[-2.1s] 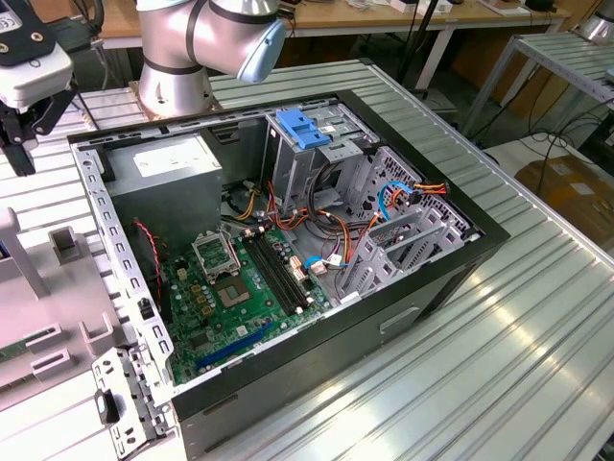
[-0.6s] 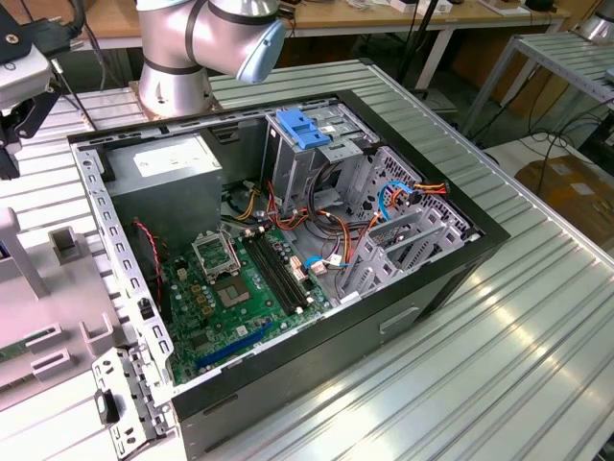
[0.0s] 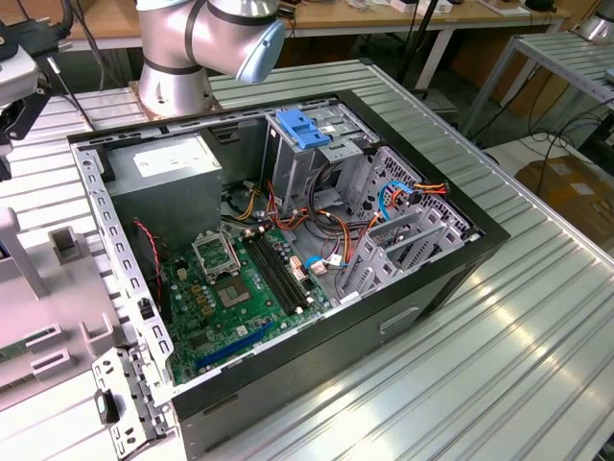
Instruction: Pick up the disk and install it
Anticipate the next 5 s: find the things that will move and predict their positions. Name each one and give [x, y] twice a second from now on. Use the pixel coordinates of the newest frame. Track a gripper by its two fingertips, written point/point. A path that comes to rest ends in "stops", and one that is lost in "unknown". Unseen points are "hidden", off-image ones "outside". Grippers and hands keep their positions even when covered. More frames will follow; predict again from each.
gripper: [7, 178]/[7, 178] [1, 179]/[0, 179] outside outside outside outside outside outside outside outside outside

